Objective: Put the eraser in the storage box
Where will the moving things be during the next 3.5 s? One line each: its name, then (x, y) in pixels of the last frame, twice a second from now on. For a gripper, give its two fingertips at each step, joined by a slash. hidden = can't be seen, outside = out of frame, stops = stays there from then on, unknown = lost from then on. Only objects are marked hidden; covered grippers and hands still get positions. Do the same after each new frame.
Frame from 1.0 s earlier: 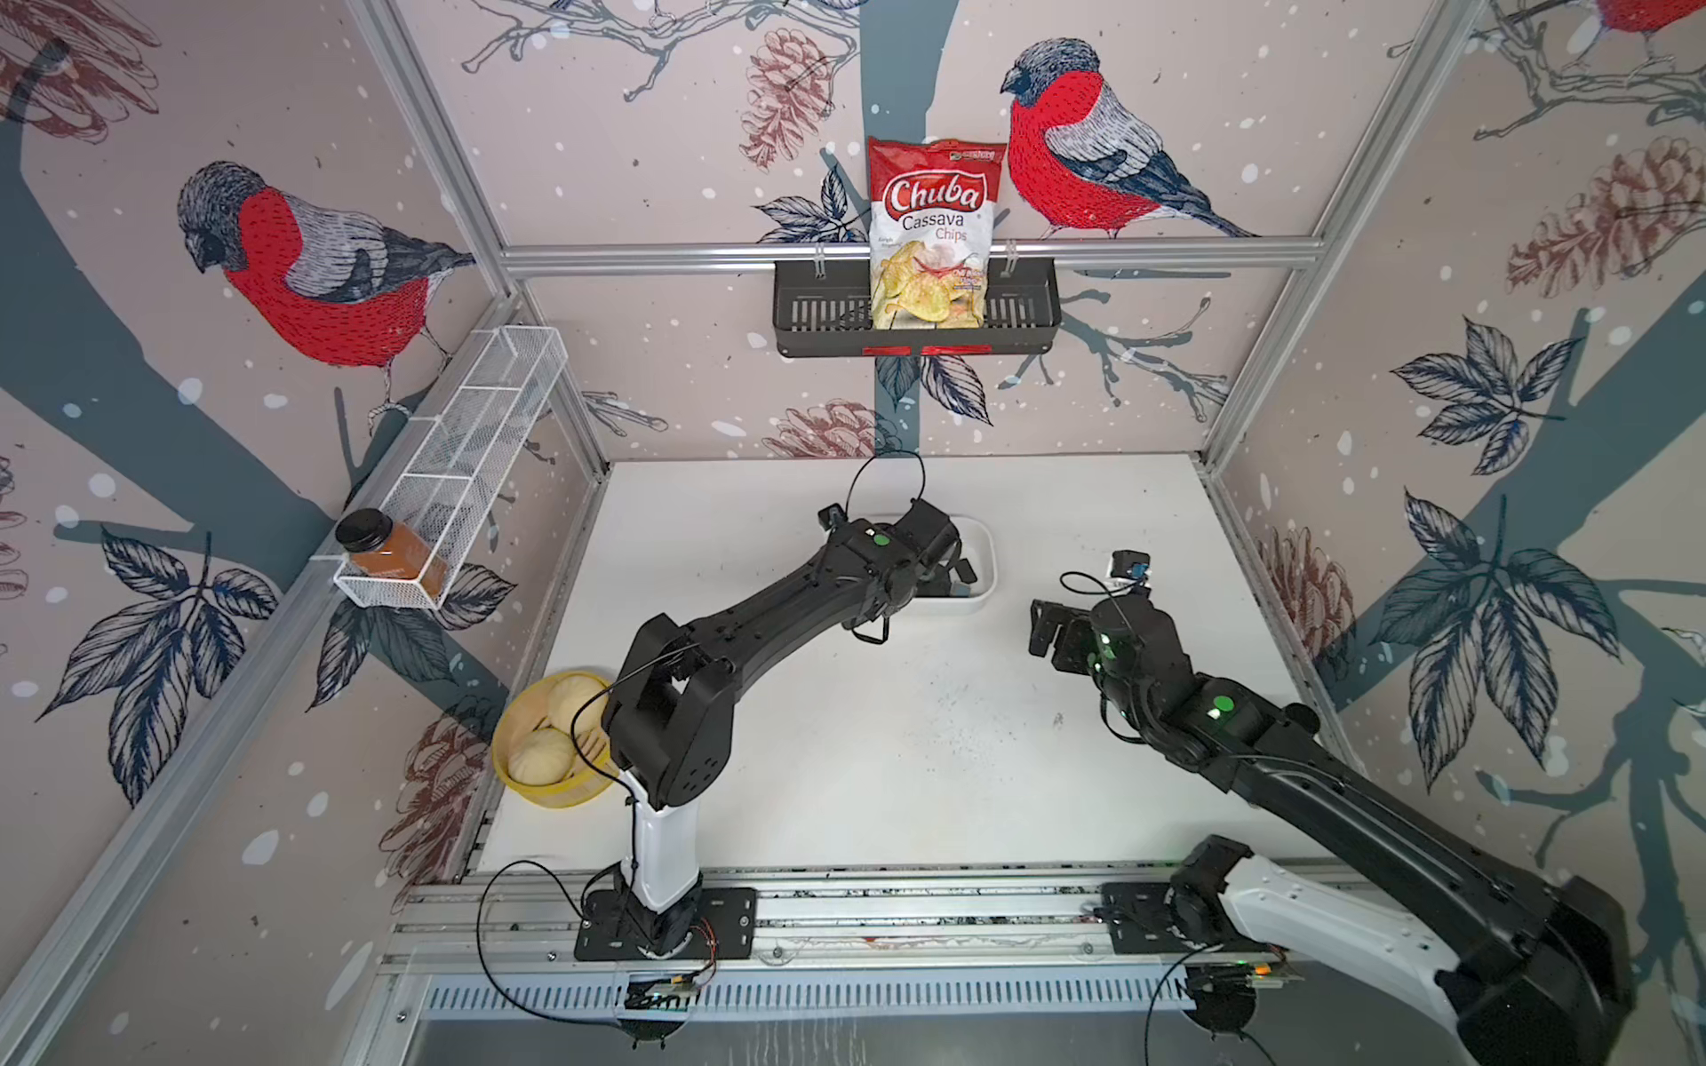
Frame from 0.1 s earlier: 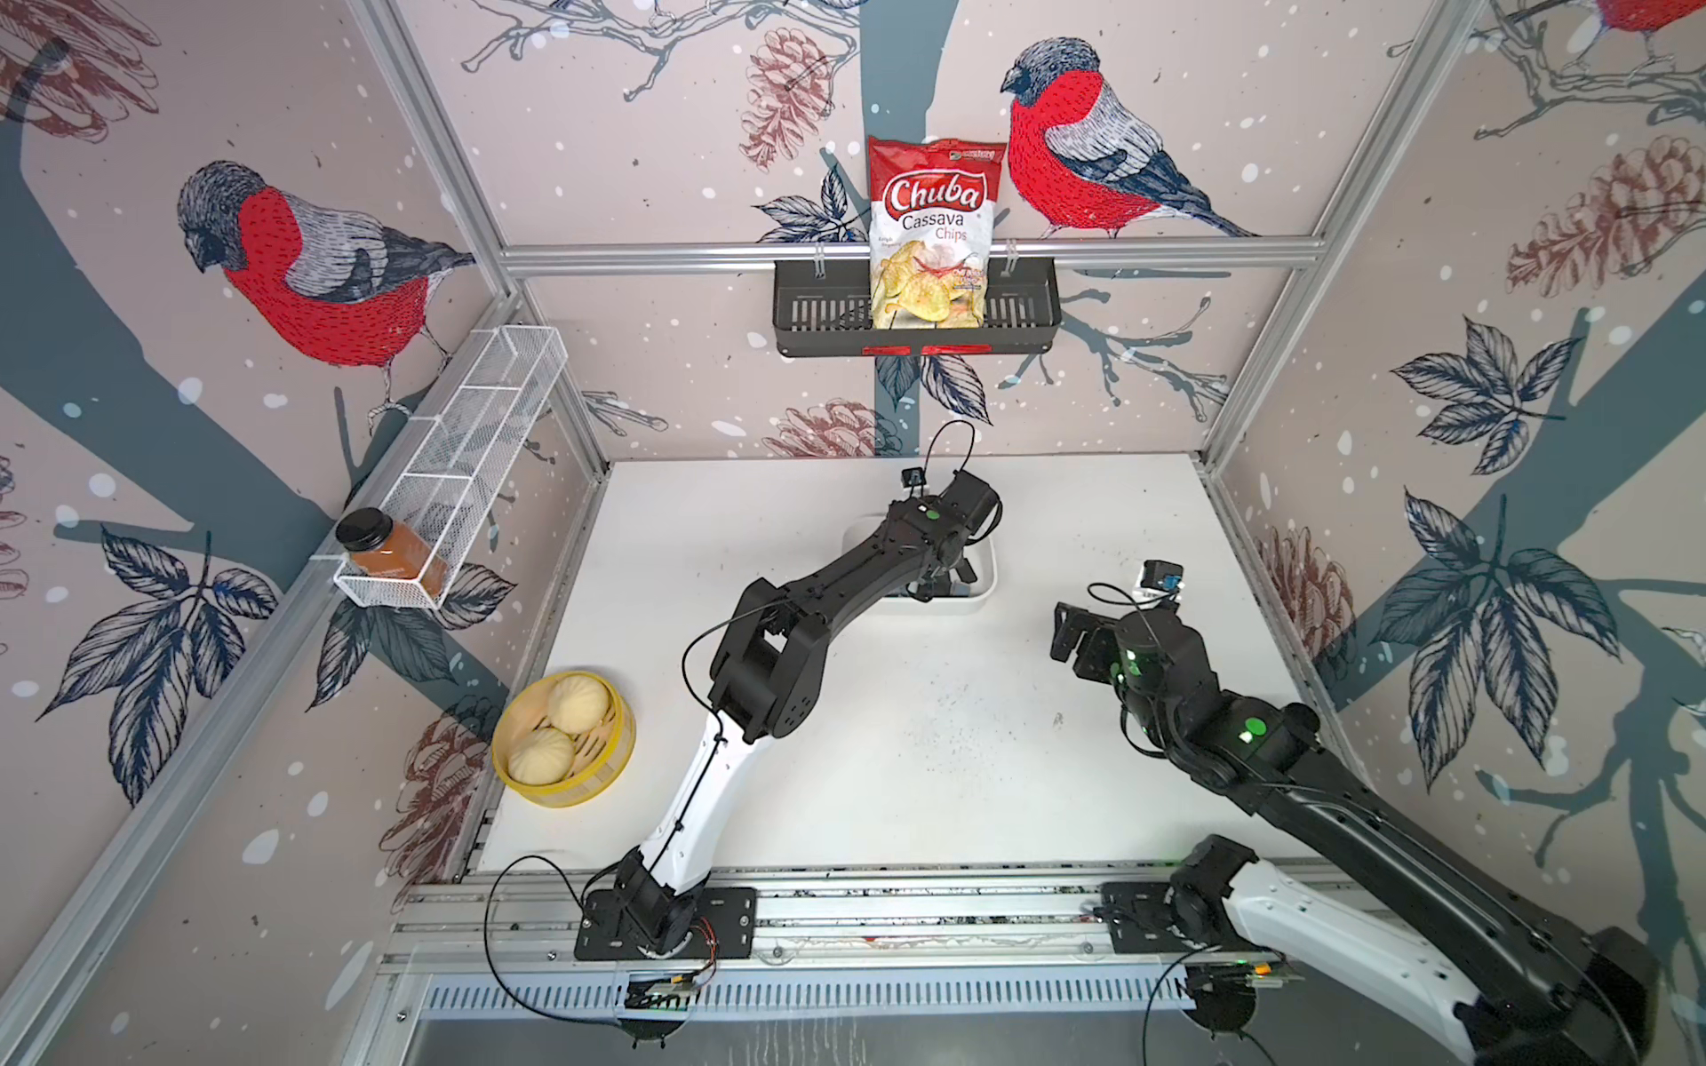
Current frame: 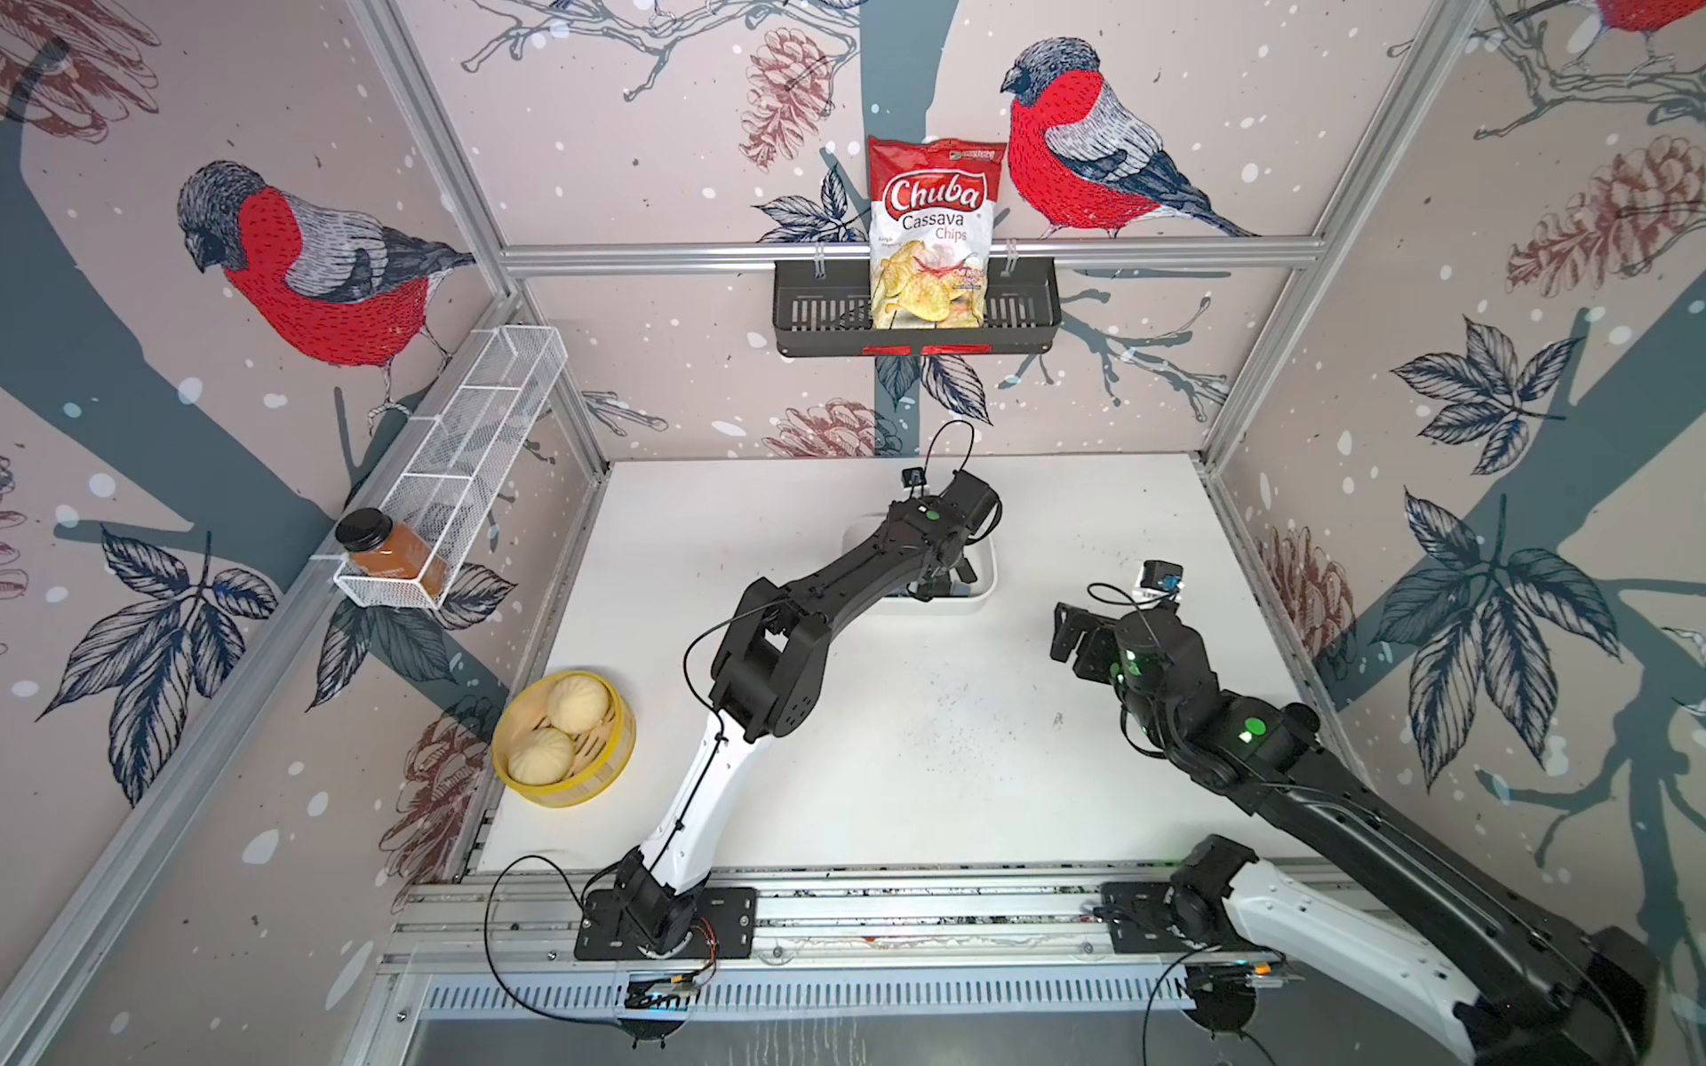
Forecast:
robot's left gripper: (912, 549)/(923, 547) (913, 556)/(941, 552) (897, 532)/(958, 529) (780, 555)/(851, 550) (674, 617)/(745, 602) (639, 622)/(707, 603) stops
robot's right gripper: (1059, 607)/(1127, 622) (1058, 608)/(1127, 623) (1075, 595)/(1144, 614) (1124, 584)/(1199, 608) (1162, 598)/(1235, 627) (1156, 602)/(1228, 625) (1140, 588)/(1209, 604) (1140, 588)/(1209, 604)

